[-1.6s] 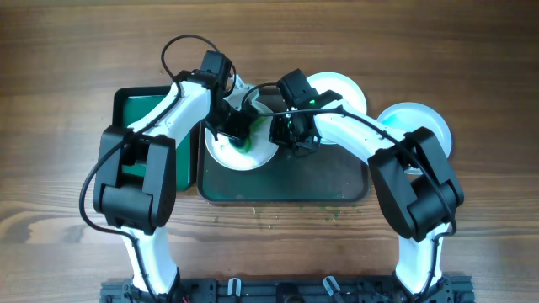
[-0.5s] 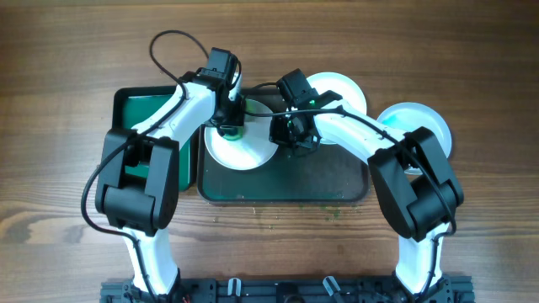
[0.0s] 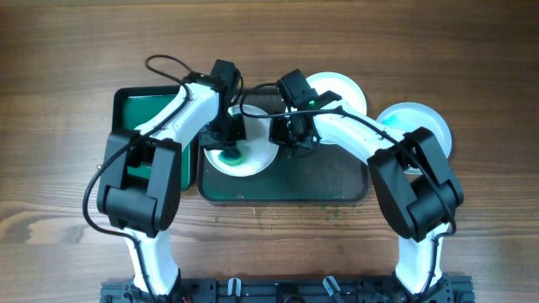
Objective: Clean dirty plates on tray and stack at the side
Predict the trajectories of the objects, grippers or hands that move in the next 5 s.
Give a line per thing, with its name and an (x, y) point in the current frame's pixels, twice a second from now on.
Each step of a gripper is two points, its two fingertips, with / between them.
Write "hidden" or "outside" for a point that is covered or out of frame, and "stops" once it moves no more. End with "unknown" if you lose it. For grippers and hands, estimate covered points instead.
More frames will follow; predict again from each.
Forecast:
green sponge: (232, 151) (231, 133) (230, 114) (212, 96) (200, 89) (200, 90) (200, 91) (200, 92) (200, 92) (212, 93) (220, 96)
white plate: (242, 141) (241, 142) (240, 143) (247, 138) (262, 126) (268, 131) (294, 114) (402, 133) (414, 137) stops
white plate: (328, 108) (328, 108) (328, 108) (328, 108) (328, 108) (328, 108) (328, 108) (328, 108) (328, 108) (328, 108) (310, 116)
robot's left gripper: (233, 149)/(233, 149) (234, 124)/(234, 124) (241, 151)/(242, 151) (202, 93)/(202, 93) (200, 93)/(200, 93) (200, 94)/(200, 94) (199, 96)/(199, 96) (197, 96)/(198, 96) (197, 96)/(198, 96) (206, 96)/(206, 96) (228, 101)/(228, 101)
robot's right gripper: (277, 140)/(277, 140) (277, 140)/(277, 140) (276, 141)/(276, 141) (287, 133)/(287, 133) (290, 119)/(290, 119) (290, 121)/(291, 121) (340, 109)/(340, 109) (461, 148)/(461, 148) (432, 146)/(444, 154) (368, 103)/(382, 105) (360, 103)/(368, 104)

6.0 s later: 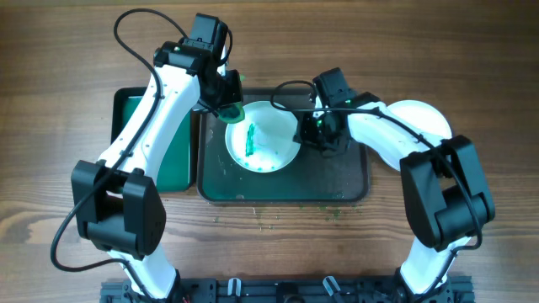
green sponge: (233, 101) (234, 102) (242, 141) (263, 142) (250, 143) (275, 141) (272, 141) (268, 137) (244, 119) (214, 105) (216, 104)
white plate: (263, 136) (263, 136) (263, 135) (266, 136) (263, 135) (264, 136) (265, 137) (265, 136) (265, 134) (275, 133) (301, 119)
robot's left gripper: (230, 102)/(231, 102) (232, 104)/(232, 104) (242, 138)/(242, 138) (266, 141)/(266, 141) (245, 140)/(245, 140) (281, 147)/(281, 147) (242, 124)/(242, 124) (282, 147)/(282, 147) (233, 122)/(233, 122) (213, 102)/(213, 102) (215, 101)/(215, 101)
robot's right gripper: (294, 137)/(303, 140) (299, 136)/(299, 136) (298, 136)/(299, 136) (301, 134)/(301, 134) (299, 135)/(299, 135) (299, 135)/(299, 135) (299, 135)/(299, 135) (300, 135)/(300, 135) (299, 134)/(299, 134) (309, 134)/(310, 134) (333, 113)/(333, 113)

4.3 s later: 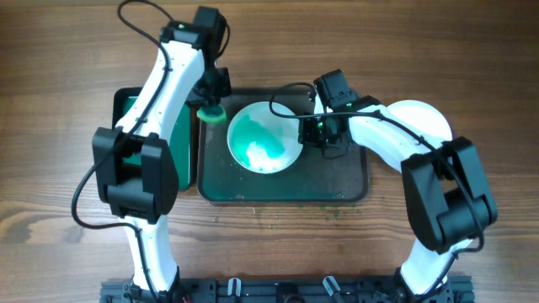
green sponge: (213, 105) (216, 104) (216, 104) (216, 104) (216, 104) (216, 104) (188, 111) (161, 137) (155, 147) (155, 142) (155, 142)
white plate: (265, 137) (291, 127) (317, 107) (315, 110) (350, 122) (396, 133) (413, 137) stops
robot's left gripper: (212, 104)/(213, 104) (215, 101)/(215, 101) (215, 101)/(215, 101) (215, 101)/(215, 101) (215, 101)/(215, 101) (215, 101)/(215, 101) (196, 112)/(196, 112) (157, 139)/(157, 139) (142, 139)/(161, 133) (117, 124)/(162, 112) (117, 124)/(162, 112)
robot's right gripper: (301, 138)/(302, 138) (324, 120)/(325, 120) (341, 106)/(341, 106) (334, 103)/(334, 103) (367, 109)/(367, 109) (454, 148)/(454, 149) (417, 118)/(437, 130) (378, 116)/(402, 122) (377, 117)/(402, 123) (393, 129)/(440, 130) (403, 139)/(454, 141)

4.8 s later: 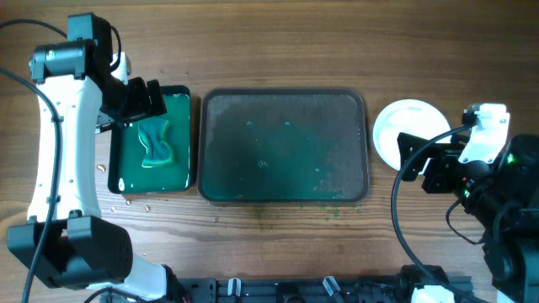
robot's left gripper: (117, 124)/(162, 112) (118, 124)/(162, 112) (118, 124)/(163, 111) (118, 124)/(163, 111) (118, 123)/(163, 110) (114, 105)/(163, 97) (141, 161)/(185, 160) stops
robot's right gripper: (401, 136)/(450, 136) (404, 124)/(456, 120) (374, 158)/(418, 148) stops

